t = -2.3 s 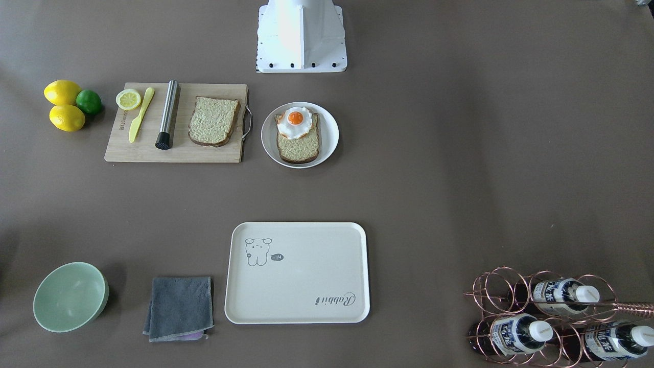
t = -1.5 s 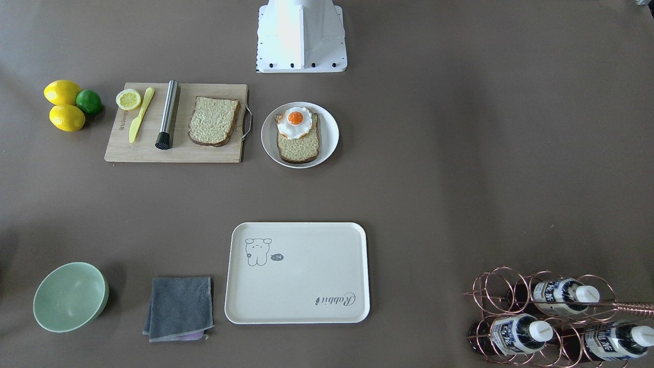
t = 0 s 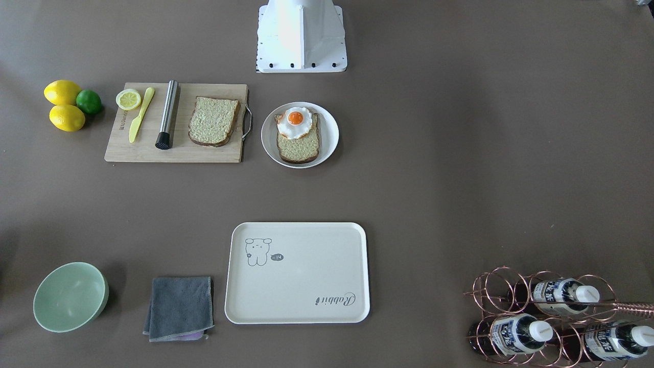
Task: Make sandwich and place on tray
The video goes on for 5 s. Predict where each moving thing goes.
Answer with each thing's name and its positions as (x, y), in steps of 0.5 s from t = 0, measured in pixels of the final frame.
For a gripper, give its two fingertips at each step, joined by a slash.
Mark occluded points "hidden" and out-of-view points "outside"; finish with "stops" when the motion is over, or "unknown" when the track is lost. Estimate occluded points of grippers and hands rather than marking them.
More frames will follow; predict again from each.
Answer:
robot's left gripper: outside outside outside/(633, 148) (580, 169)/(545, 154) (546, 168)/(511, 151) (543, 170)/(508, 153) (542, 171)/(506, 155) (542, 171)/(506, 155) stops
robot's right gripper: outside outside outside outside (107, 134)/(72, 136) (172, 126)/(140, 126) (196, 120)/(167, 121) (203, 123)/(181, 124) (205, 127)/(186, 128) (203, 132)/(187, 132) (195, 134)/(192, 134)

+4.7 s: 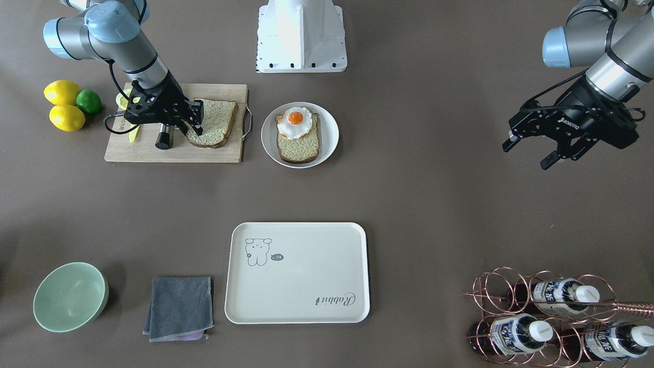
plain bread slice: (213, 123) (212, 125) (209, 124) (245, 122) (287, 119) (300, 122) (303, 126) (299, 128) stops
robot's left gripper: (538, 173)/(502, 156) (537, 173)/(501, 157) (537, 173)/(501, 157) (536, 172)/(500, 156) (534, 174)/(498, 157) (529, 174)/(494, 158) (510, 176)/(475, 159) (505, 177)/(470, 160) stops
robot's right gripper: (201, 133)/(188, 133) (194, 135)/(192, 135) (188, 132)/(186, 132) (212, 128)/(210, 128) (269, 124)/(267, 125) (291, 132)/(289, 133) (284, 137)/(282, 138) (281, 139)/(279, 139) (284, 138)/(282, 139) (284, 139)/(282, 140) (295, 135)/(272, 142)

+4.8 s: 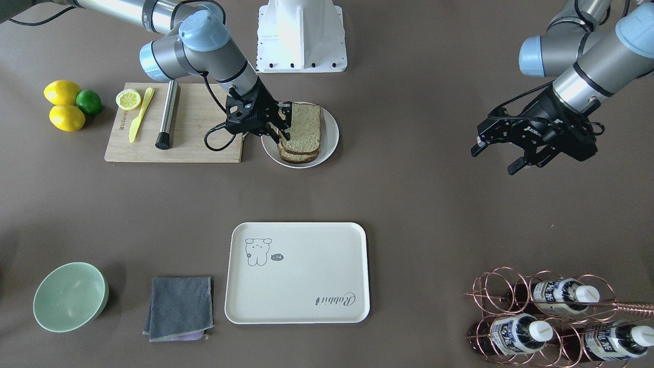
robot's left gripper: (505, 178)/(471, 161) (503, 178)/(468, 162) (464, 175)/(430, 160) (404, 171)/(368, 157) (366, 158)/(329, 146) (358, 149)/(324, 139) (357, 146)/(329, 137) (349, 153)/(324, 146) (345, 151)/(323, 145) (340, 150)/(325, 146) (339, 149)/(325, 145)
robot's right gripper: (290, 138)/(278, 142) (291, 137)/(259, 145) (231, 169)/(195, 172) (109, 190)/(65, 192) outside outside stops

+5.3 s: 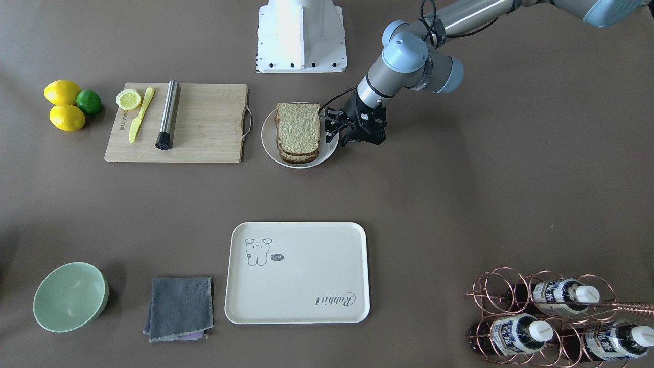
plain bread slice: (298, 129) (294, 132) (292, 141) (295, 160) (294, 199) (292, 239) (291, 272) stops
round white plate: (299, 135) (297, 135) (296, 143) (298, 163) (298, 202) (298, 240) (297, 273) stops
bread slice with fried egg: (297, 136) (294, 139) (294, 148) (296, 167) (295, 206) (294, 244) (293, 277) stops
robot's left gripper: (334, 148)/(328, 146) (330, 146)/(329, 146) (331, 150)/(330, 149) (337, 183)/(337, 183) (332, 227)/(331, 227) (332, 262)/(331, 262) (340, 276)/(339, 276) (338, 275)/(335, 275) (397, 254)/(362, 249) (492, 202)/(458, 193) (628, 180)/(590, 165)

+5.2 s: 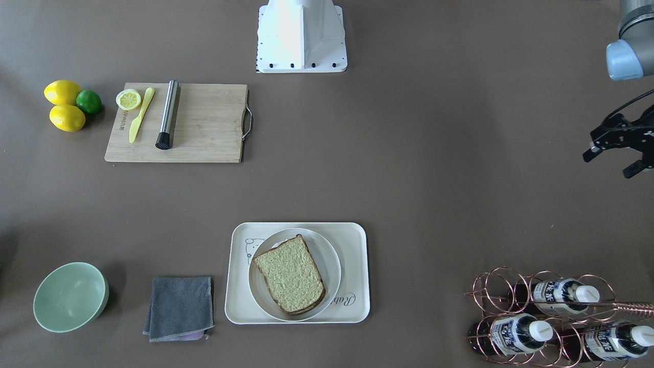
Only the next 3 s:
robot's left gripper: outside/(634, 157) outside outside stops

